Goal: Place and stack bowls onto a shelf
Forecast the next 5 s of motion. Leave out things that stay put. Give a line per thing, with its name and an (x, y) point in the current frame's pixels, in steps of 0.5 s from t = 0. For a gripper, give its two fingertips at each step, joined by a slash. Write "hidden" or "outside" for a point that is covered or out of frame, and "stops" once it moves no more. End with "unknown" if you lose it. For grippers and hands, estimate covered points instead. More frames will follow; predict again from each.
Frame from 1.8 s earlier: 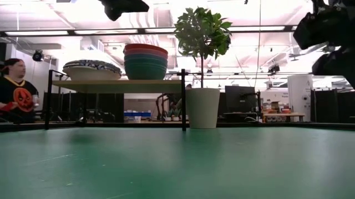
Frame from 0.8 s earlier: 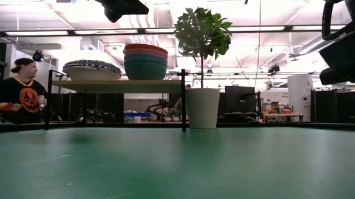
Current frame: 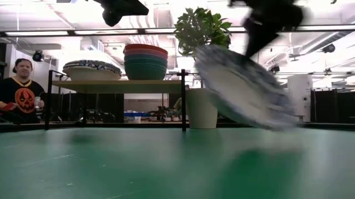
blue-patterned white paper bowl: (247, 88) (164, 61) (160, 66) (158, 72) (158, 63) (148, 43) (111, 15) (91, 19) (86, 34) (85, 41) (83, 48)
robot's left gripper: (146, 11)/(146, 11) (142, 3)/(142, 1) (137, 27)/(138, 20) (141, 44)/(143, 39) (144, 39)/(144, 39) (130, 18)/(130, 18) outside outside (67, 21)/(67, 21) (64, 20)/(66, 18) (62, 21)/(69, 16)
robot's right gripper: (243, 65)/(242, 65) (186, 44)/(186, 44) (179, 52)/(179, 52) (178, 50)/(178, 50) (175, 48)/(179, 46) (194, 19)/(199, 19) (210, 30)/(215, 32) (208, 41)/(214, 42) stops

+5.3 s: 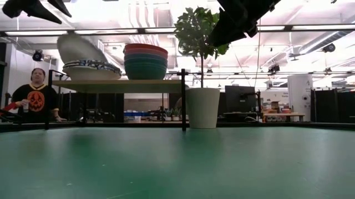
blue-patterned white paper bowl: (82, 52) (85, 55) (87, 57) (88, 59) (90, 63) stops
robot's left gripper: (63, 22)/(71, 16) (71, 28)/(79, 24) (77, 40)/(79, 40) (84, 49)/(84, 49) (89, 54)/(89, 54) (106, 37)/(106, 37) (95, 24)/(95, 24) (85, 46)/(85, 46) (82, 47)/(82, 47) (84, 49)/(84, 49) (85, 55)/(85, 55)
robot's right gripper: (209, 42)/(214, 44) (211, 48)/(217, 49) (211, 49)/(217, 50) (213, 52)/(219, 54) (213, 52)/(219, 54) (216, 52)/(216, 54) (240, 35)/(236, 41) (264, 37)/(257, 43) (286, 31)/(275, 38) (289, 41)/(278, 47) (290, 57)/(279, 61)

